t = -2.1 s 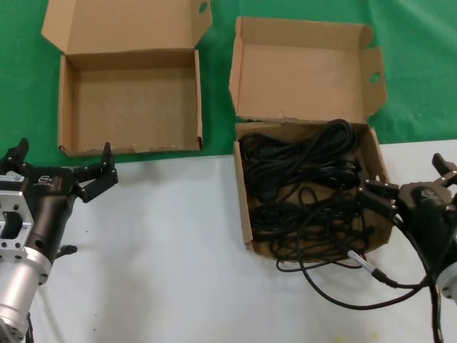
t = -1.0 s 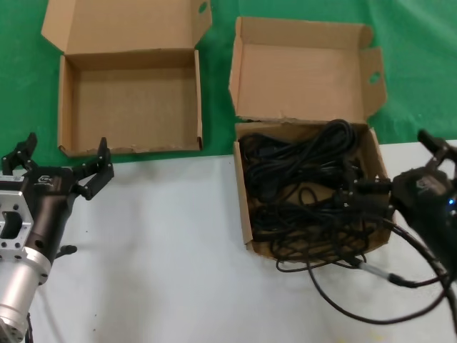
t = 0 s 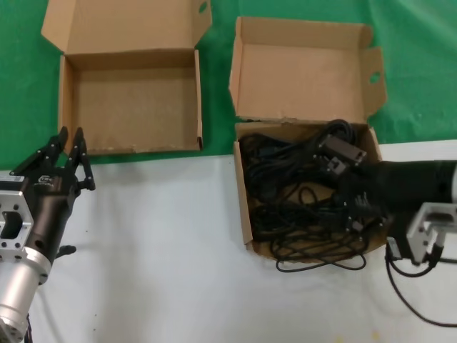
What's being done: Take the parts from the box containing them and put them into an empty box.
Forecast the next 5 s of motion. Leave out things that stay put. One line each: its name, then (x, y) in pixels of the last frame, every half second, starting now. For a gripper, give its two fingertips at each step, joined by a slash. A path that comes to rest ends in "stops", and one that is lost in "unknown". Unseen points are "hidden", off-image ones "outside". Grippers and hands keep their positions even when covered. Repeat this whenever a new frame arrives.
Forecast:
bundled black power cord: (300, 159) (300, 159) (300, 158) (299, 157) (297, 152) (262, 131) (203, 100) (145, 69) (146, 81) stops
robot's right gripper: (323, 223)/(293, 163) (318, 204)/(287, 154) (314, 190)/(295, 160) (307, 172)/(300, 160) (302, 163)/(298, 156) (285, 125)/(282, 118) (204, 66)/(200, 58) (138, 56)/(132, 48) (161, 37)/(152, 14) (207, 29)/outside (223, 59)/outside

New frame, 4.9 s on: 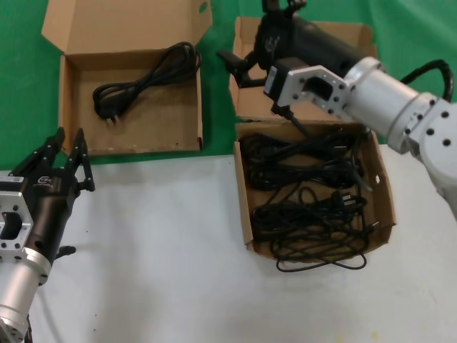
robot's left gripper: (65, 130)/(76, 131) (51, 132)/(86, 134) (33, 138)/(97, 140) (24, 142)/(101, 144) (20, 144)/(101, 146) stops
robot's right gripper: (219, 52)/outside (241, 80)/(285, 5) (269, 103)/(330, 45) (304, 127)/(374, 90) (343, 156)/(417, 139) (352, 162)/(425, 149) stops

